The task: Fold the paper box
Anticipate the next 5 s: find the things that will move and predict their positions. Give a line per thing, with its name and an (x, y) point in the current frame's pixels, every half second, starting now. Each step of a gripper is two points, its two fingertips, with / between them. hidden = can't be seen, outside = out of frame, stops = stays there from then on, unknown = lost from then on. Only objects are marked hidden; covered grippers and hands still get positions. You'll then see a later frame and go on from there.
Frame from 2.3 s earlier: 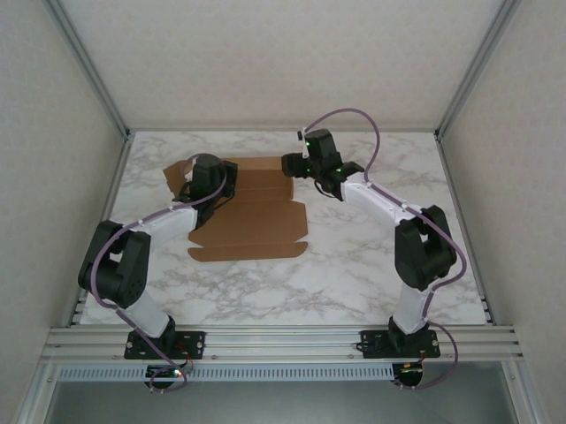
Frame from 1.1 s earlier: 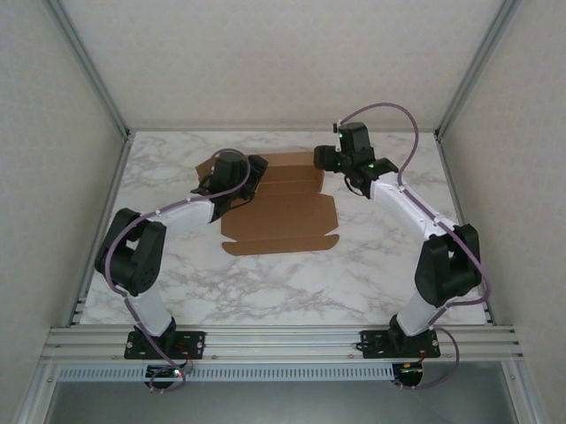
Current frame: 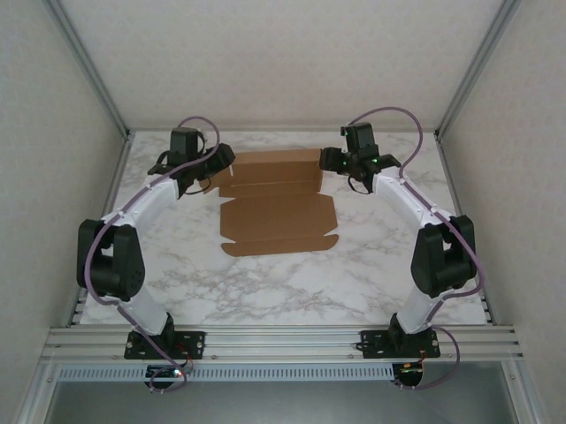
brown cardboard box: (275, 202) (275, 202) (272, 201) (269, 200) (270, 200) (284, 208) (299, 216) stops
robot's left gripper: (217, 163)/(230, 154) (226, 161)/(237, 153) (229, 162)/(236, 155) (235, 161)/(238, 155) (236, 160)/(236, 159) (257, 167)/(257, 166) (274, 180)/(275, 178) (262, 183)/(270, 174) (249, 172)/(259, 165) (236, 186)/(240, 183) (234, 195)/(240, 190)
robot's right gripper: (326, 158)/(344, 161) (322, 157)/(339, 160) (318, 158)/(335, 162) (318, 160)/(334, 163) (318, 160)/(334, 164) (333, 146)/(353, 150) (327, 150)/(346, 153) (321, 158)/(336, 160) (316, 168)/(327, 169) (317, 170)/(328, 171) (314, 175)/(325, 176)

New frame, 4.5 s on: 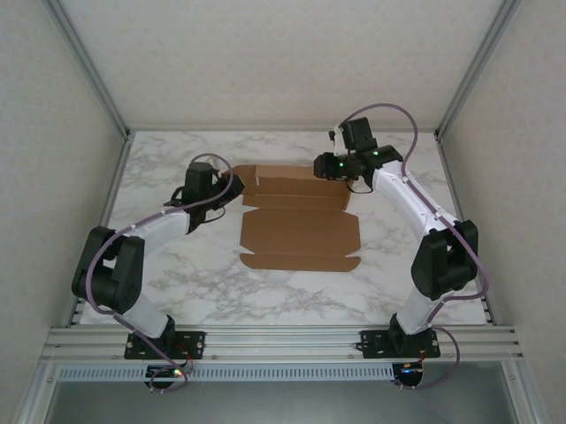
brown cardboard box: (297, 217) (296, 216) (296, 216) (296, 215) (295, 215) (294, 213) (293, 209) (294, 209) (292, 208) stops
robot's left gripper: (236, 186)/(240, 182) (234, 195)/(240, 190) (236, 197)/(245, 189) (240, 192)/(248, 185) (240, 190)/(249, 183) (242, 188)/(250, 182) (250, 187)/(257, 181) (251, 188)/(259, 183) (253, 181)/(262, 176) (263, 188)/(271, 184) (229, 175)/(234, 171)
robot's right gripper: (317, 170)/(328, 171) (314, 175)/(325, 175) (313, 174)/(324, 175) (313, 168)/(329, 170) (347, 166)/(367, 175) (345, 172)/(360, 181) (342, 171)/(356, 179) stops

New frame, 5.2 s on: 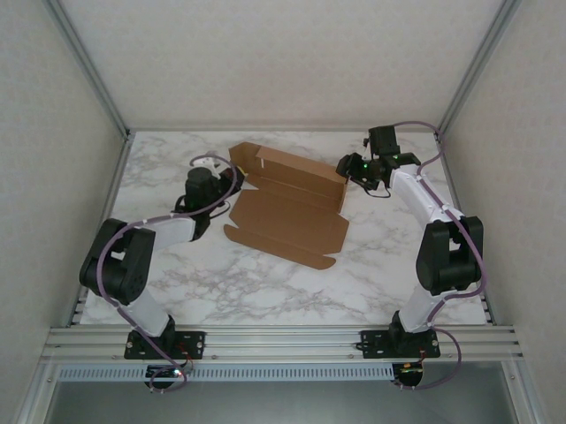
brown cardboard box: (288, 206) (288, 206) (288, 206) (288, 206) (287, 205) (288, 205) (289, 207) (286, 207) (285, 207) (292, 212) (305, 221)
robot's left gripper: (241, 170)/(241, 170) (253, 171)/(253, 170) (244, 166)/(249, 162) (246, 175)/(252, 169) (254, 170)/(259, 164) (267, 179)/(272, 173) (258, 180)/(264, 174) (219, 142)/(226, 137) (210, 142)/(217, 137) (231, 156)/(239, 153) (232, 165)/(241, 162)
robot's right gripper: (340, 171)/(353, 179) (341, 171)/(353, 178) (340, 172)/(353, 179) (340, 172)/(352, 179) (340, 173)/(352, 179) (340, 173)/(352, 179) (340, 171)/(353, 177) (336, 169)/(349, 172) (332, 168)/(345, 170) (332, 168)/(345, 170) (329, 162)/(344, 163)

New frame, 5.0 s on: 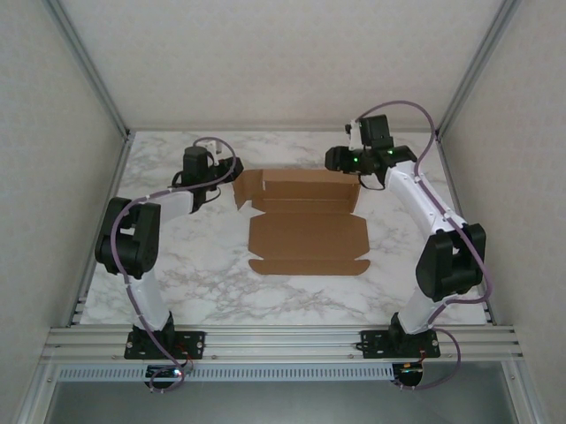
brown cardboard box: (305, 221) (304, 222) (304, 222) (306, 221) (308, 219) (307, 218) (304, 218) (296, 219) stops
robot's left gripper: (231, 165)/(240, 162) (227, 167)/(236, 164) (216, 160)/(226, 157) (228, 189)/(239, 188) (230, 186)/(242, 187) (239, 184)/(250, 186) (251, 187)/(261, 189) (254, 182)/(266, 185) (255, 175)/(262, 177) (258, 174)/(261, 174) (260, 173)/(262, 174)
robot's right gripper: (329, 161)/(344, 163) (288, 167)/(294, 167) (288, 176)/(294, 175) (287, 179)/(294, 179) (288, 176)/(295, 176) (286, 170)/(293, 170) (284, 170)/(291, 170) (283, 172)/(290, 172) (281, 174)/(288, 174) (286, 159)/(295, 162) (288, 154)/(299, 160)

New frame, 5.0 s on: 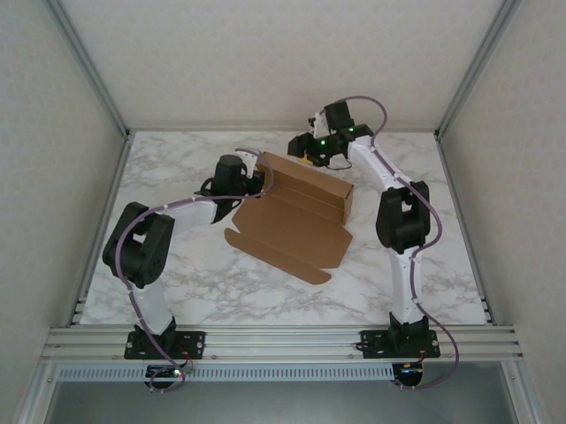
brown cardboard box: (292, 218) (282, 233) (292, 230) (293, 228) stops
robot's left gripper: (260, 173)/(262, 174) (266, 183)/(272, 185) (270, 181)/(272, 182) (268, 181)/(270, 182) (246, 189)/(256, 190) (237, 183)/(247, 183) (238, 166)/(250, 164) (244, 171)/(256, 170) (248, 170)/(256, 169) (240, 175)/(253, 172) (224, 161)/(237, 157)
robot's right gripper: (288, 154)/(300, 159) (280, 176)/(289, 182) (280, 173)/(288, 179) (282, 173)/(292, 180) (315, 142)/(328, 149) (332, 164)/(347, 171) (346, 178)/(364, 187) (341, 188)/(356, 195) (342, 192)/(353, 198) (343, 182)/(360, 189) (322, 173)/(330, 174)

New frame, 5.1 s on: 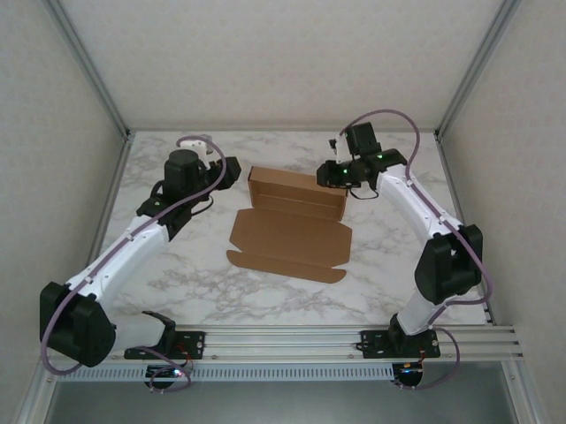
brown cardboard box: (292, 224) (293, 218) (296, 207) (295, 200) (282, 208) (281, 208) (277, 206) (272, 204) (269, 207) (267, 209) (268, 202)
robot's left gripper: (221, 164)/(235, 160) (217, 166)/(231, 162) (198, 133)/(213, 128) (196, 143)/(211, 137) (195, 159)/(211, 153) (195, 168)/(210, 162) (196, 169)/(211, 163) (189, 174)/(205, 167) (171, 187)/(189, 177) stops
robot's right gripper: (320, 179)/(327, 180) (317, 173)/(325, 174) (330, 158)/(336, 161) (313, 212)/(325, 219) (310, 170)/(327, 171) (288, 173)/(305, 162) (288, 177)/(294, 171) (309, 191)/(314, 188) (313, 221)/(323, 216) (316, 214)/(321, 211) (321, 215)/(325, 213)

